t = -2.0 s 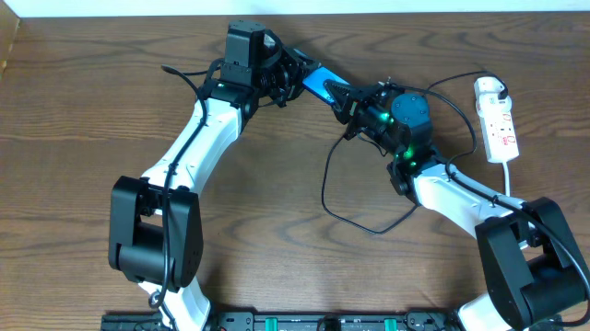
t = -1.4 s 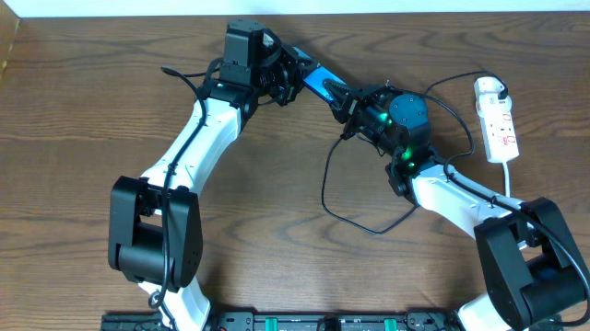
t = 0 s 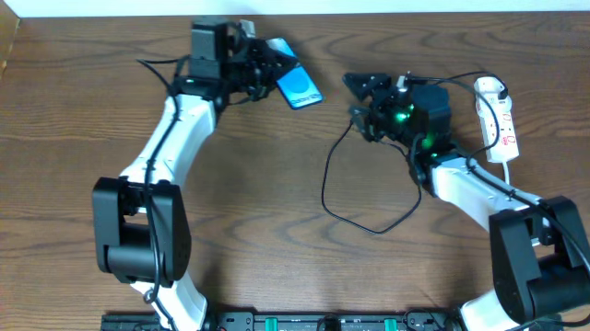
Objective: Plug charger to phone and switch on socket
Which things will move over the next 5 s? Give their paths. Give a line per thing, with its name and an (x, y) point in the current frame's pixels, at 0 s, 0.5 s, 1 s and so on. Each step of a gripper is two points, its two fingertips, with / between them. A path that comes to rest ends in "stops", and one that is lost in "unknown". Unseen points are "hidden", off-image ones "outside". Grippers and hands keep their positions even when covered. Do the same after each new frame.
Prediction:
blue-screen Galaxy phone: (293, 74) (263, 72) (249, 70) stops
robot's left gripper: (295, 63)/(296, 62) (272, 61)/(272, 61) (258, 59)/(259, 58) stops
robot's right gripper: (346, 78)/(351, 108) (345, 123)/(367, 138) (354, 112)/(383, 122) (341, 87)/(378, 93) (325, 112)/(363, 121) (330, 120)/(356, 128) (328, 121)/(348, 128) (337, 126)/(341, 127) (323, 126)/(323, 126) (327, 111)/(327, 111) (334, 105)/(334, 105)

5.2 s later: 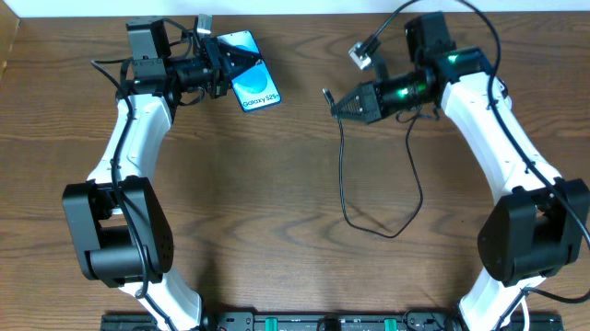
blue-screen Galaxy phone: (249, 71) (254, 71) (252, 60) (249, 45) (252, 41) (255, 42) (257, 42) (258, 42) stops
black charging cable: (398, 154) (395, 163) (389, 158) (382, 154) (378, 150) (377, 148) stops
robot's left gripper: (259, 60)/(260, 59) (265, 61)/(266, 60) (263, 49)/(264, 48) (261, 34)/(261, 33) (266, 30)/(267, 29) (271, 31)/(271, 30) (271, 31)/(271, 30) (271, 32)/(271, 31) (271, 32)/(271, 31) (271, 32)/(272, 31) (276, 34)/(277, 33)
robot's right gripper: (333, 114)/(333, 114) (315, 141)/(315, 141) (301, 132)/(301, 132) (294, 121)/(294, 121) (292, 115)/(292, 115) (291, 112)/(291, 112) (291, 110)/(291, 110) stops

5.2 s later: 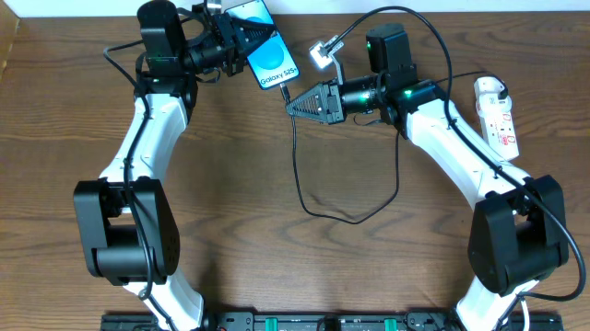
blue-screen Galaxy phone: (263, 43) (261, 41) (258, 40) (257, 39) (256, 39) (257, 39) (259, 40) (266, 53) (266, 98) (264, 126) (264, 139)
black charging cable: (374, 145) (372, 144) (372, 143) (372, 142) (372, 142) (372, 142) (372, 143) (372, 149) (374, 168) (377, 177) (379, 180)
robot's left gripper: (276, 33)/(277, 33) (275, 32)/(275, 31) (273, 30)/(273, 30) (273, 30)/(273, 29) (272, 29)/(273, 29) (273, 30)/(273, 29) (275, 30)/(275, 29) (281, 37)/(282, 36) (280, 90)/(281, 89) (273, 125)/(274, 124) (269, 137)/(270, 137)
robot's right gripper: (288, 108)/(288, 108) (284, 104)/(284, 104) (283, 101)/(283, 101) (282, 97)/(282, 97) (283, 95)/(283, 95) (282, 94)/(282, 94) (283, 96)/(283, 96) (294, 102)/(297, 103) (324, 104)/(330, 106) (330, 113)/(338, 115) (332, 115)/(340, 117)

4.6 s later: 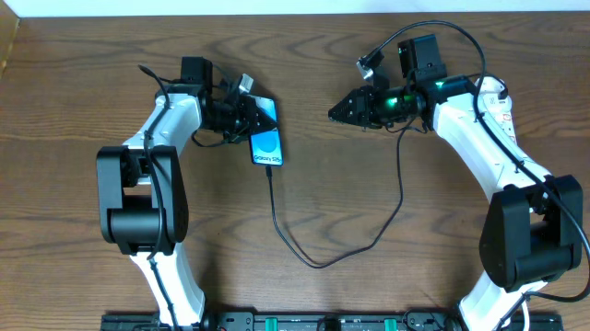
blue-screen Galaxy phone: (264, 131) (264, 141) (266, 147) stops
robot's left gripper: (272, 126)/(273, 125) (269, 138)/(269, 137) (272, 145)/(273, 144) (271, 146)/(278, 141) (261, 147)/(272, 141) (246, 145)/(259, 140) (228, 146)/(243, 142) (194, 88)/(219, 84) (173, 87)/(222, 79) stops
robot's right gripper: (331, 114)/(339, 116) (332, 115)/(340, 117) (332, 115)/(340, 117) (333, 115)/(341, 117) (333, 117)/(341, 118) (333, 117)/(341, 119) (333, 118)/(342, 120) (336, 121)/(345, 122) (345, 123)/(354, 124) (408, 100)/(414, 100) (468, 102)/(468, 102)

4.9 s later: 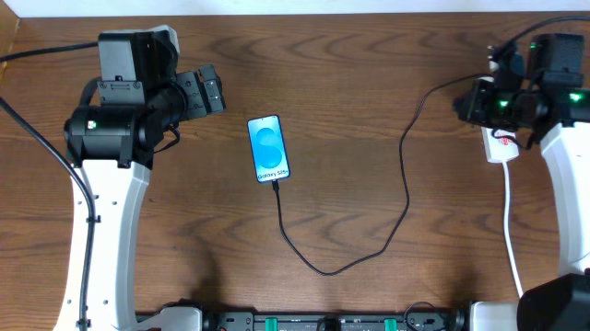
robot's right gripper: (458, 103)/(458, 103) (488, 109)/(488, 109) (503, 116)/(503, 116) (517, 112)/(517, 112) (521, 104)/(521, 104) (518, 111)/(518, 111) (529, 114)/(529, 114) (524, 117)/(524, 117) (526, 113)/(526, 113) (528, 108)/(528, 108) (532, 105)/(532, 105)

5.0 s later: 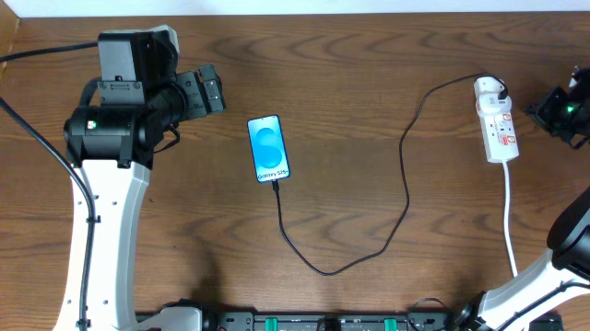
robot's right gripper: (532, 105)/(532, 105) (519, 110)/(519, 110) (517, 111)/(517, 111) (512, 110)/(512, 110) (509, 111)/(509, 111) (508, 112)/(508, 112) (507, 112)/(507, 112) (507, 112)/(507, 112) (506, 112)/(506, 112) (506, 112)/(506, 112) (504, 116)/(504, 116)

